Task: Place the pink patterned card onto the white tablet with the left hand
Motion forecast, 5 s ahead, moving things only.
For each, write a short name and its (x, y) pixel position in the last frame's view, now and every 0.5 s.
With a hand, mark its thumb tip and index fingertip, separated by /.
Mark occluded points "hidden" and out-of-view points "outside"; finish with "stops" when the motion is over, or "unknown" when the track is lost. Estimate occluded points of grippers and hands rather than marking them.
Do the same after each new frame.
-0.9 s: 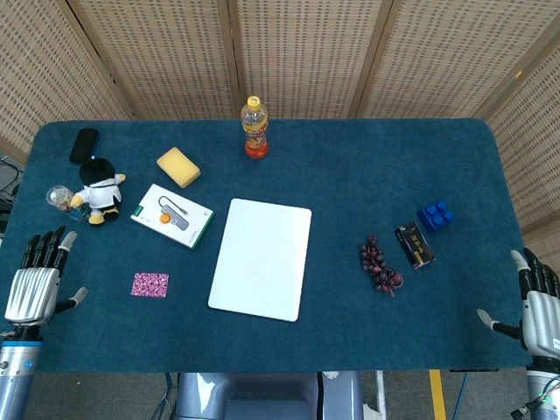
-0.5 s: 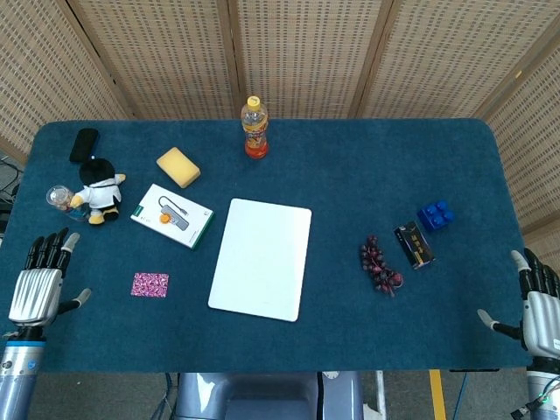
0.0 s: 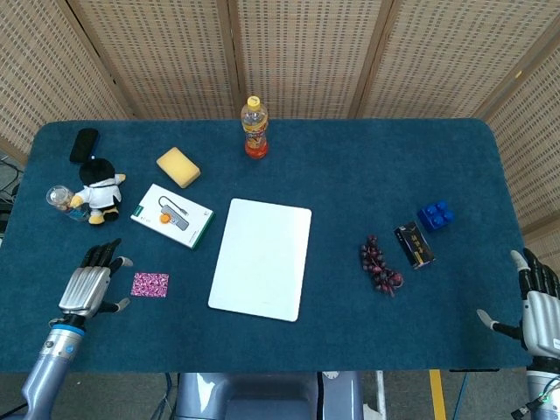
pink patterned card: (150, 284) (150, 284) (150, 284) (150, 284) (150, 286) (149, 284) (148, 280) (165, 264) (215, 251) (244, 258) (248, 261)
left robot hand: (128, 300)/(131, 263) (142, 301)/(145, 266) (146, 302)/(149, 268) (150, 301)/(153, 269) (150, 299)/(152, 272) (148, 296)/(152, 271) (147, 292)/(150, 267) (163, 277)/(168, 251) (211, 263)/(218, 238) (237, 269)/(250, 235) (218, 254)/(228, 205)

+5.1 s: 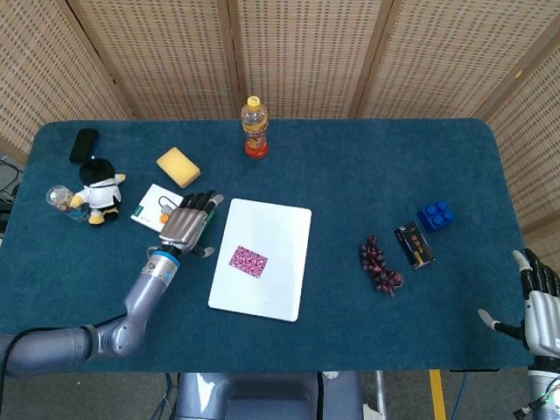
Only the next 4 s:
small round orange magnet: (165, 218) (165, 218) (165, 218) (165, 218) (164, 218) (164, 218) (188, 219) (230, 240) (247, 255)
left robot hand: (212, 249)/(221, 198) (151, 234)/(155, 209) (150, 230)/(154, 209) (159, 227)/(163, 208) (164, 226)/(167, 210) (164, 225)/(166, 211) (187, 227)/(190, 213) (227, 247)/(234, 233) (242, 262)/(251, 249)

